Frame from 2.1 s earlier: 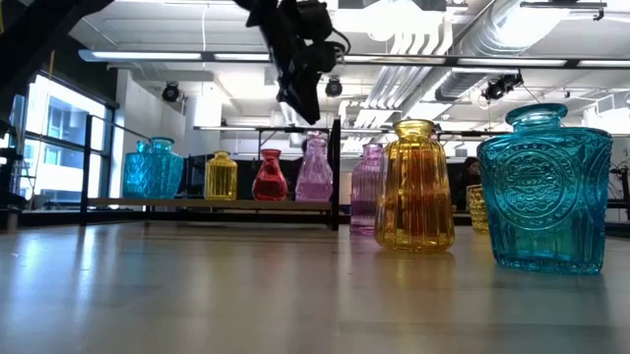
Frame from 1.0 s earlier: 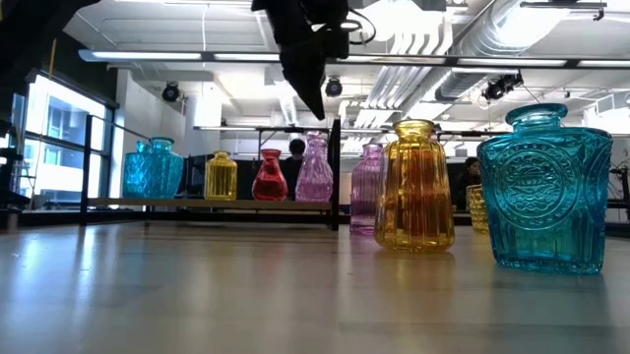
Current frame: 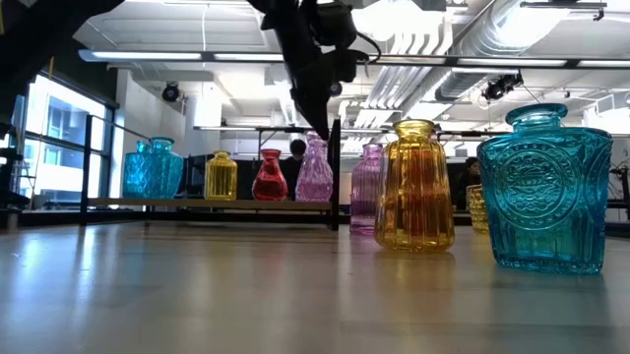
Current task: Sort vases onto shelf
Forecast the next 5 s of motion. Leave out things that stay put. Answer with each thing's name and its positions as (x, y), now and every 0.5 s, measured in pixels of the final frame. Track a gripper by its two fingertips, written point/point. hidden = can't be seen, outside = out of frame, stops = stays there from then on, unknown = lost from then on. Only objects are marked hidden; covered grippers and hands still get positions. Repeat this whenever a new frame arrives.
robot's left gripper: (324, 141)/(324, 141) (328, 155)/(328, 155) (322, 159)/(322, 159) (321, 159)/(321, 159) (318, 159)/(318, 159) (319, 166)/(319, 166) (313, 168)/(313, 168) (310, 169)/(310, 169) (310, 169)/(310, 169) (313, 167)/(313, 167) (311, 117)/(311, 117)

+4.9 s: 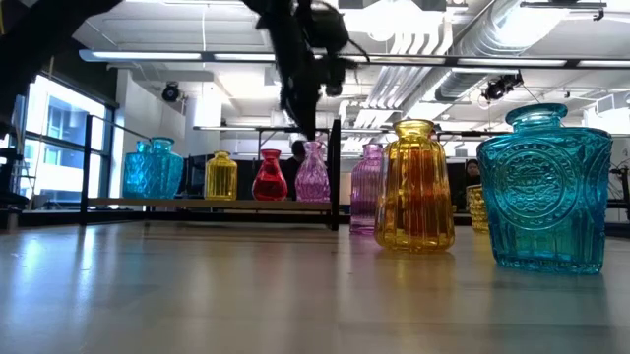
robot's left gripper: (310, 140)/(310, 140) outside outside outside (180, 27)/(180, 27) outside outside outside outside stops
robot's right gripper: outside outside (350, 16)/(356, 23) (345, 68)/(353, 75) (377, 96)/(385, 101) (371, 121)/(378, 124) (358, 117)/(364, 121) (375, 137)/(381, 140) (368, 146)/(377, 150) (372, 151)/(382, 154) (369, 131)/(378, 135)

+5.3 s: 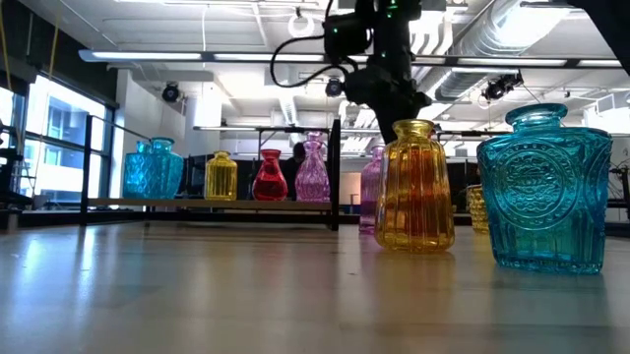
purple ribbed bottle vase: (380, 191) (365, 191) (375, 191) (374, 191) (368, 184) (359, 166) (345, 150) (326, 136) (306, 122) (305, 155) (306, 159)
robot's right gripper: (389, 148)/(398, 150) (377, 150)/(387, 154) (374, 145)/(385, 149) (374, 147)/(384, 151) (378, 162)/(385, 164) (387, 157)/(388, 157) (339, 87)/(339, 87) (297, 53)/(297, 53) (317, 90)/(317, 90) (312, 123)/(312, 123) (315, 128)/(315, 128)

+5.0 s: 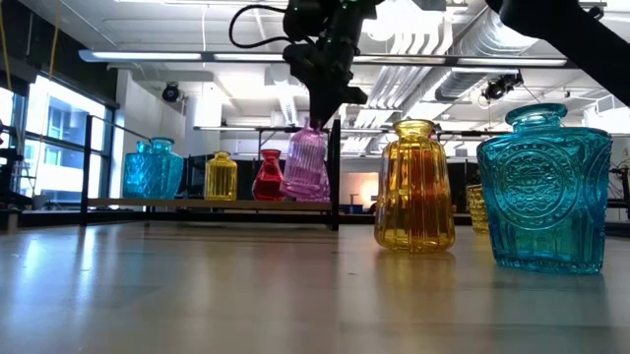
robot's right gripper: (315, 128)/(315, 128) (318, 129)/(320, 130) (315, 127)/(318, 129) (313, 128)/(317, 130) (316, 130)/(319, 132) (311, 129)/(314, 130) (314, 130)/(317, 131) (316, 113)/(319, 114) (282, 75)/(285, 78) (290, 67)/(291, 67) (293, 109)/(293, 109)

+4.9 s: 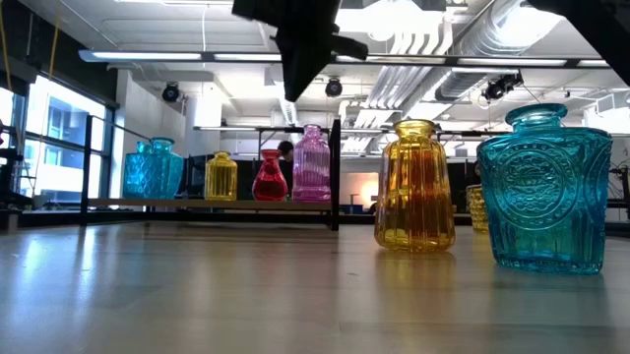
robot's right gripper: (292, 101)/(292, 101) (296, 145)/(296, 145) (303, 147)/(303, 147) (303, 153)/(303, 153) (264, 145)/(264, 145) (263, 141)/(263, 141) (262, 135)/(262, 135) (297, 144)/(297, 144) (302, 147)/(302, 147) (307, 149)/(307, 149) (309, 150)/(309, 150)

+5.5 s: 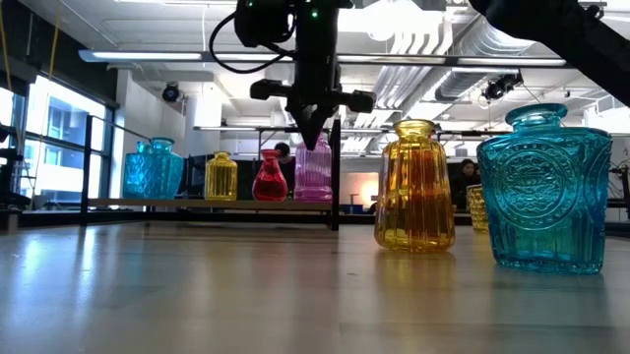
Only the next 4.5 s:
teal medallion-embossed vase: (544, 191) (544, 191) (544, 191) (544, 191) (544, 191) (544, 191) (544, 191) (544, 191) (539, 191) (504, 191)
robot's right gripper: (312, 150)/(312, 150) (314, 151)/(314, 151) (311, 148)/(311, 148) (271, 71)/(271, 71) (352, 55)/(352, 55) (374, 42)/(374, 42) (484, 25)/(485, 27) (539, 60)/(549, 79) (555, 117)/(562, 126) (514, 113)/(523, 122)

